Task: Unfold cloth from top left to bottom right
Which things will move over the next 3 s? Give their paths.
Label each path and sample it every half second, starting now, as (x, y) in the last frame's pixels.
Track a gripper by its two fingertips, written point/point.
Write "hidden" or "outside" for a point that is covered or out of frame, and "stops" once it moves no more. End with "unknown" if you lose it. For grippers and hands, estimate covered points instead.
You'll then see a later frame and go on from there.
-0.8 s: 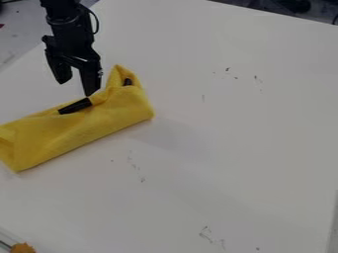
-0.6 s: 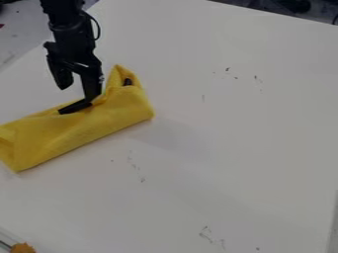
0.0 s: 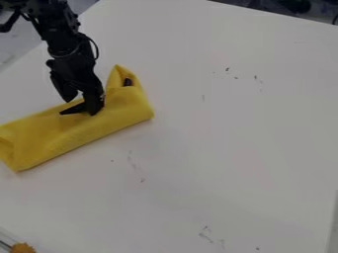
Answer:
yellow cloth with black strip: (76, 124) (76, 124) (76, 127) (77, 133) (80, 139) (83, 143) (87, 147)
black robot gripper: (69, 101)/(93, 114) (76, 104)/(84, 107) (80, 107)/(86, 109) (88, 130)/(93, 132) (93, 155)/(107, 159) (97, 177)/(122, 184) (101, 199)/(137, 210)

